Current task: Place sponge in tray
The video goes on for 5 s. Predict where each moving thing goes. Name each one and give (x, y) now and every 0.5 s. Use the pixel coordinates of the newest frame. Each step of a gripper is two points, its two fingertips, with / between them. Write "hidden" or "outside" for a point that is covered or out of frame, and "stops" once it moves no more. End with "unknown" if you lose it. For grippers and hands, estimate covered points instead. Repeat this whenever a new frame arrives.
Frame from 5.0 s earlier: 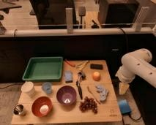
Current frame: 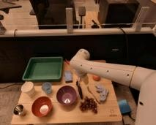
robot gripper: (87, 85)/(85, 83) (85, 85)/(84, 84) (84, 85)/(82, 84) (83, 85)/(81, 84) (81, 86)/(80, 84) (80, 86)/(78, 84) (78, 86)/(77, 84) (77, 86)/(76, 85) (76, 86)/(74, 85) (74, 87)/(73, 85) (73, 87)/(72, 85)

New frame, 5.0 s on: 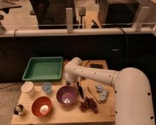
blue sponge: (68, 79) (69, 79) (69, 80) (70, 80) (70, 80) (71, 81) (72, 81) (72, 82) (73, 82) (73, 83) (74, 83)
robot gripper: (73, 87)/(72, 85) (74, 87)/(72, 85) (75, 87)/(73, 86) (75, 88)/(74, 86) (76, 88)/(75, 86) (77, 88)/(76, 87) (78, 89)/(76, 87) (79, 89)/(77, 87) (80, 89)/(78, 87) (80, 89)/(79, 88) (81, 90)/(79, 88)

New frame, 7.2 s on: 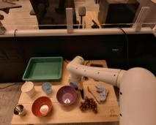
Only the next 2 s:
robot gripper: (81, 90)/(80, 88) (81, 90)/(80, 88) (82, 87)/(80, 85) (81, 85)/(79, 84) (77, 87)/(75, 86)

